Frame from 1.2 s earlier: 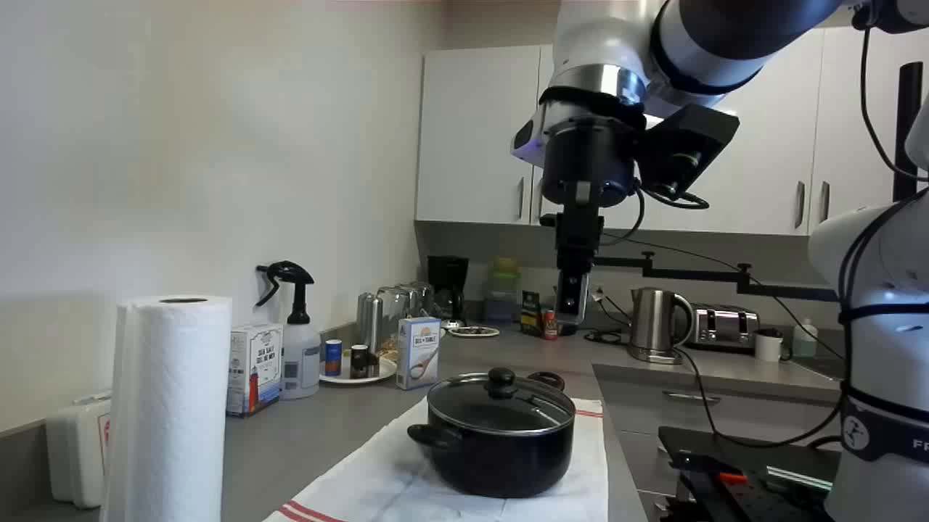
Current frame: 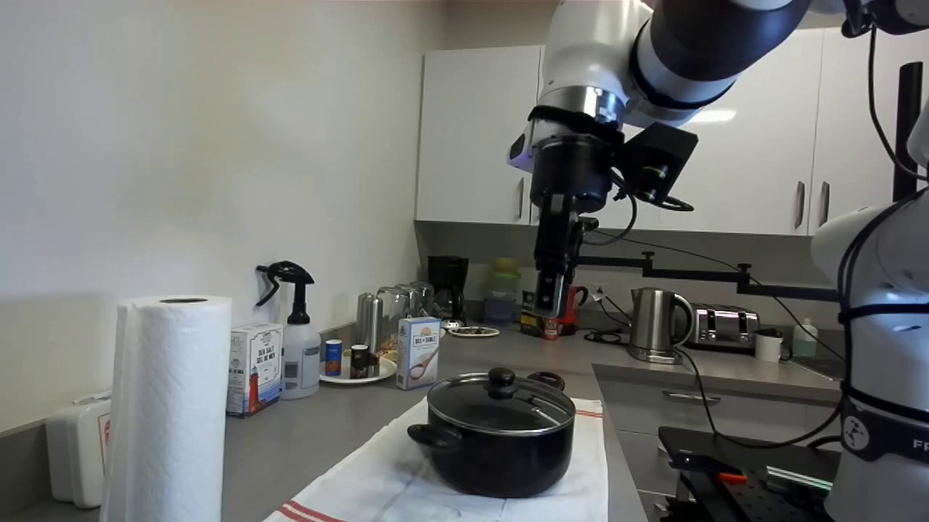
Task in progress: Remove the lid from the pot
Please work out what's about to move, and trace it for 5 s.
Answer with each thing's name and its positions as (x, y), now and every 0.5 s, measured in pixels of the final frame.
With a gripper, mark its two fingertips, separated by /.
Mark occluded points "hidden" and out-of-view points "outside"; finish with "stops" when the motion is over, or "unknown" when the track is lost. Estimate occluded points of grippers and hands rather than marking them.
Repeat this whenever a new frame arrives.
glass pot lid with black knob: (501, 402) (501, 402) (501, 402) (501, 402) (501, 402) (501, 402) (501, 402) (501, 402) (501, 399) (506, 385) (526, 396)
gripper: (552, 317)/(542, 318) (551, 314)/(526, 318) (560, 322)/(530, 331) (550, 341)/(517, 350) (528, 352)/(493, 358) (517, 367)/(481, 374) (518, 375)/(481, 383) (509, 380)/(489, 384) (509, 379)/(489, 383) (513, 356)/(495, 361) (530, 359)/(514, 368)

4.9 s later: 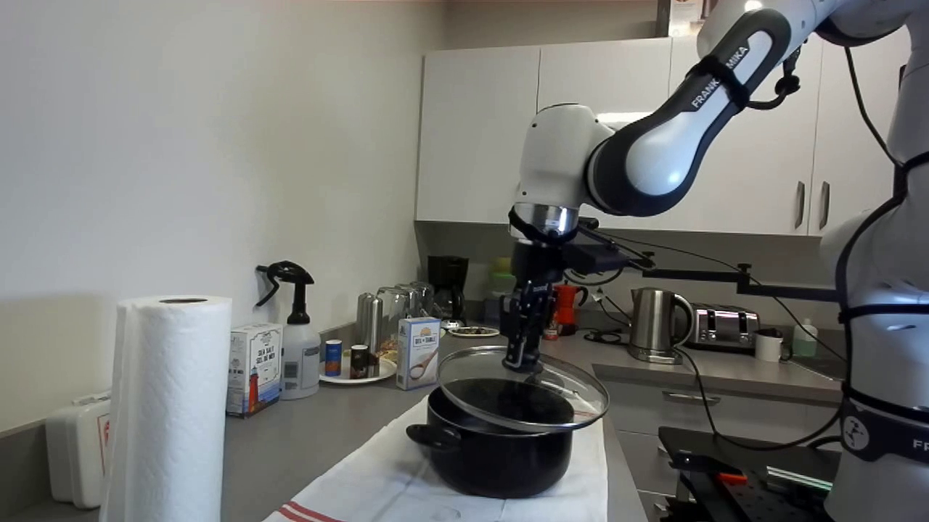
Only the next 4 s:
glass pot lid with black knob: (523, 389) (550, 443) (549, 492) (525, 506) (498, 515) (475, 521) stops
gripper: (527, 356)/(511, 363) (546, 393)/(538, 410) (546, 439)/(542, 463) (535, 492)/(531, 521) (506, 513)/outside outside outside (469, 497)/outside (469, 455)/(457, 500)

